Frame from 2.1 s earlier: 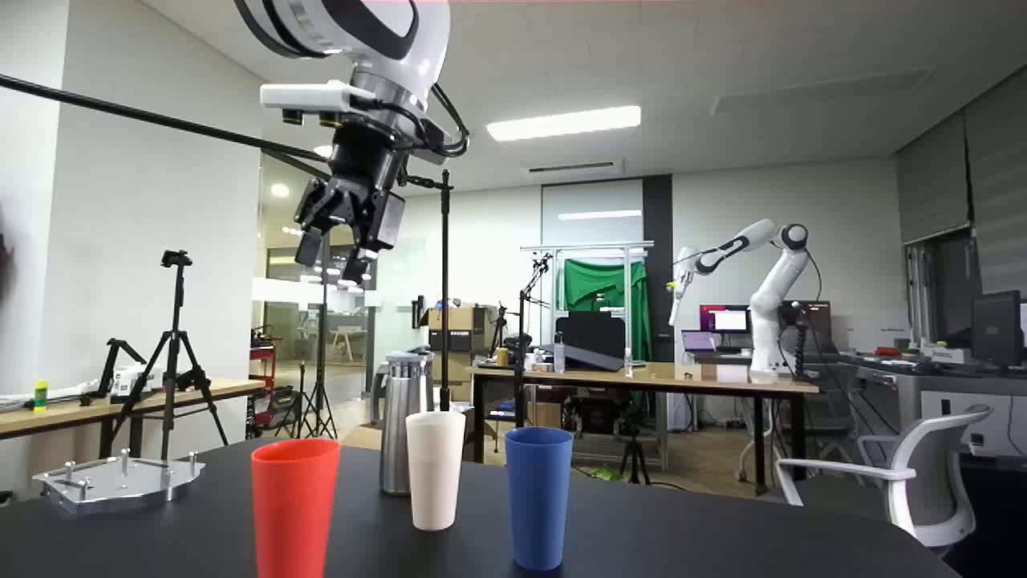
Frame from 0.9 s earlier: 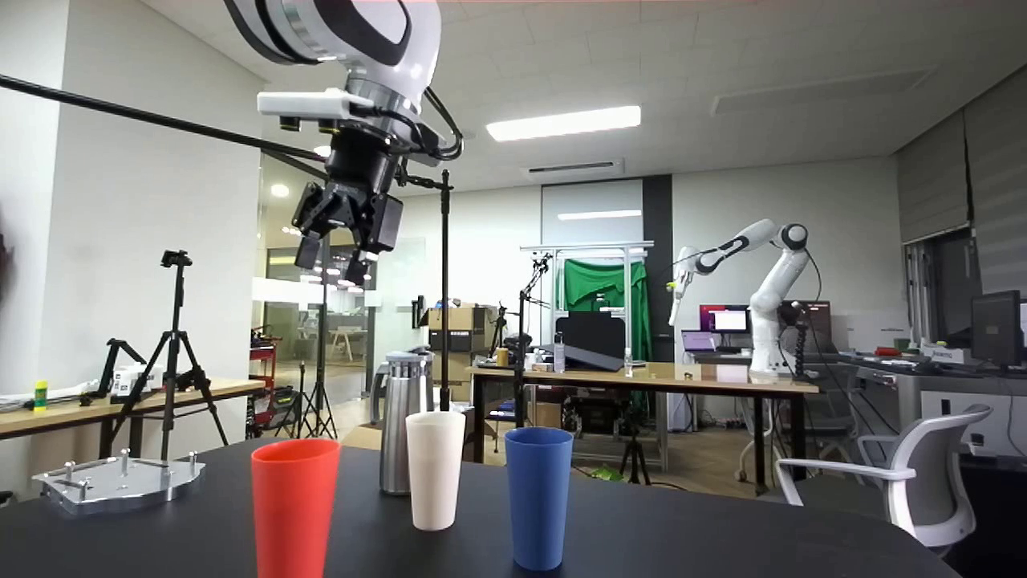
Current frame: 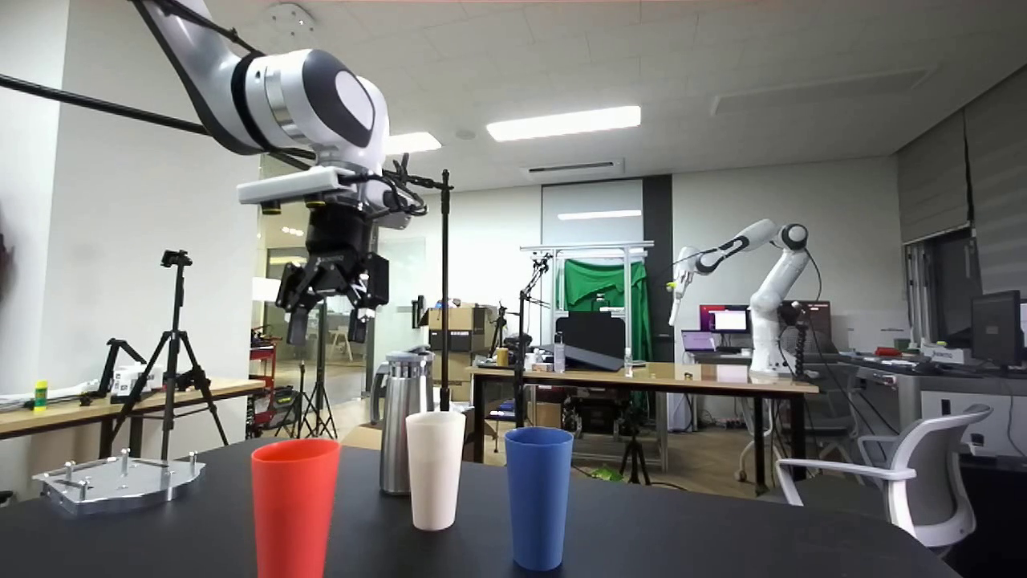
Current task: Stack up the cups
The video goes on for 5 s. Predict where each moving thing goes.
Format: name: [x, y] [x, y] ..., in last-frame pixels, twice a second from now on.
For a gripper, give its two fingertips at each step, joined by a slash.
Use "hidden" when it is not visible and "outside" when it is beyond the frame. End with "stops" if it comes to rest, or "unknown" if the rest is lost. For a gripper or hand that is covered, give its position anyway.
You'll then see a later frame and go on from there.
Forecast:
red cup: [294, 511] [294, 511] [294, 511] [294, 511] [294, 511] [294, 511] [294, 511] [300, 502] [332, 461] [365, 420] [398, 379]
gripper: [354, 344]/[298, 345] [354, 379]/[297, 382] [359, 391]/[300, 394] [358, 393]/[299, 396] [355, 418]/[298, 418] [355, 443]/[301, 439] [358, 460]/[305, 452] [339, 487]/[308, 481] [328, 483]/[326, 482] [380, 410]/[379, 410] [418, 345]/[416, 345]

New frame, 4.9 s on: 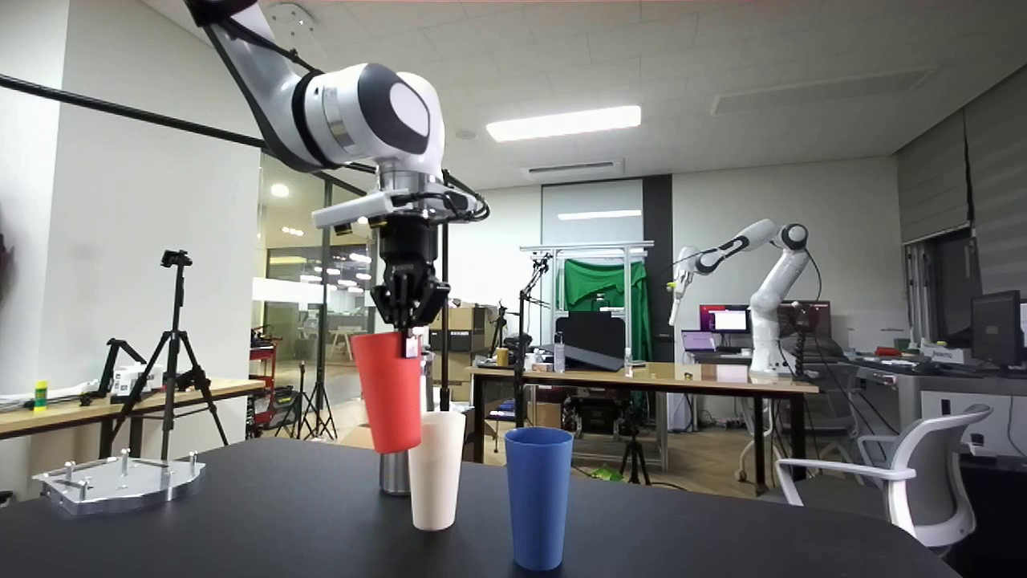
red cup: [388, 390] [423, 351] [433, 346] [433, 368] [426, 397] [422, 425] [430, 443] [431, 454] [430, 461] stops
gripper: [409, 359]/[407, 359] [441, 320]/[440, 320] [452, 317]/[451, 317] [452, 339]/[451, 339] [443, 370]/[442, 370] [439, 397]/[438, 397] [447, 418]/[446, 418] [461, 411]/[441, 409] [503, 357]/[461, 358] [574, 372]/[521, 369] [597, 436]/[541, 423]

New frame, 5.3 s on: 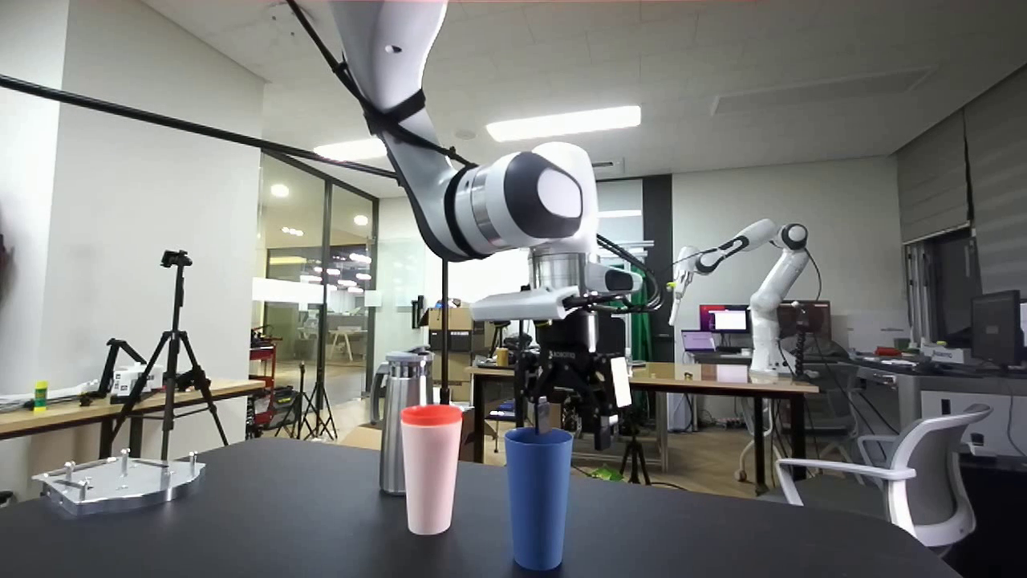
blue cup: [539, 498] [539, 495] [539, 492] [525, 450] [491, 383] [471, 336] [458, 324] [441, 333] [434, 352] [428, 372] [428, 403]
gripper: [602, 449]/[545, 436] [585, 485]/[544, 472] [564, 473]/[552, 470] [554, 422]/[553, 422] [496, 346]/[495, 346] [484, 294]/[483, 294] [472, 285]/[471, 286] [453, 295]/[452, 295] [448, 316]/[447, 316] [447, 339]/[446, 338] [446, 368]/[445, 368]

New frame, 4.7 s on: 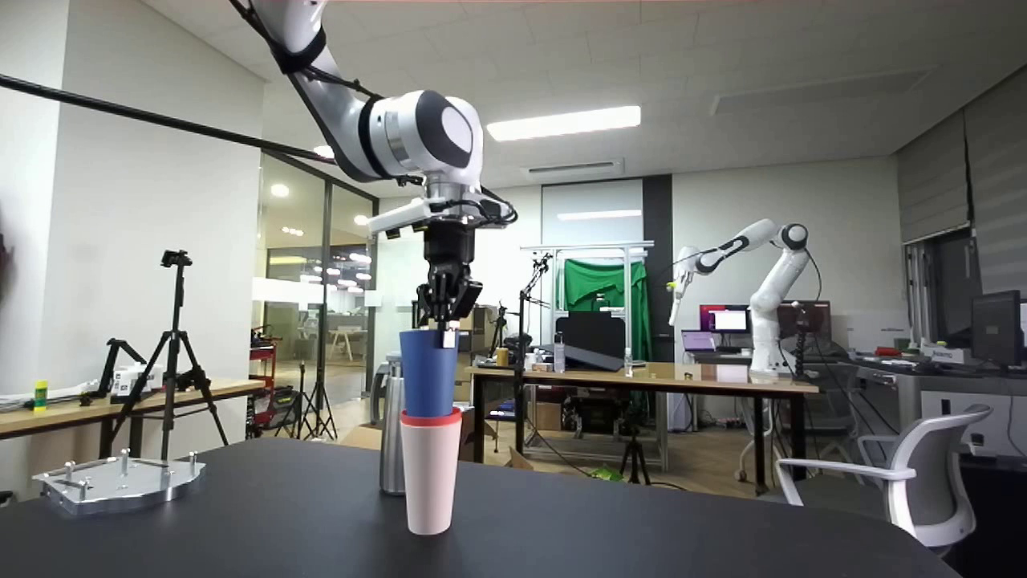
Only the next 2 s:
blue cup: [428, 382] [427, 421] [428, 445] [426, 454] [430, 454]
gripper: [447, 349]/[446, 349] [447, 386]/[446, 386] [449, 410]/[448, 410] [462, 394]/[444, 392] [481, 335]/[445, 334]

